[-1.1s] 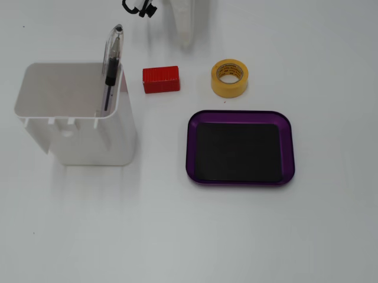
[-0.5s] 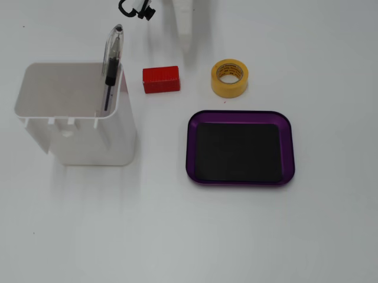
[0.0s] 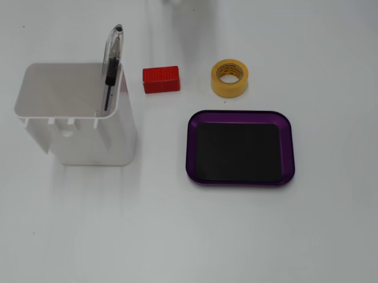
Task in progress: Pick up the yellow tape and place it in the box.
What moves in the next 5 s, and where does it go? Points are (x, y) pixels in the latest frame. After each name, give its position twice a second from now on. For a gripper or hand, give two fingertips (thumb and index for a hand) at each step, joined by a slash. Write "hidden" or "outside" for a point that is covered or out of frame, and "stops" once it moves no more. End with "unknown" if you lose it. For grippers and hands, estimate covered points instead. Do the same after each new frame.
yellow tape roll: (229, 78) (229, 78) (229, 76) (230, 72) (231, 92) (232, 118) (233, 143) (233, 149) stops
white robot gripper: outside (229, 37)/(245, 55) (225, 44)/(237, 59) (226, 62)/(231, 63) (225, 86)/(229, 82) (223, 111)/(228, 105) (221, 135)/(226, 129) (226, 93)/(229, 106) outside (188, 38)/(189, 41) (190, 47)/(191, 50)

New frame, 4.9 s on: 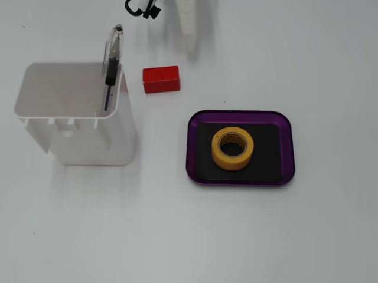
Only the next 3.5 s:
yellow tape roll: (233, 149) (233, 149) (233, 149) (233, 149) (233, 149) (228, 152) (239, 63) (227, 76)
human hand: outside outside outside outside (340, 21)/(321, 31) (252, 152)/(234, 154) (259, 62)/(244, 63) outside

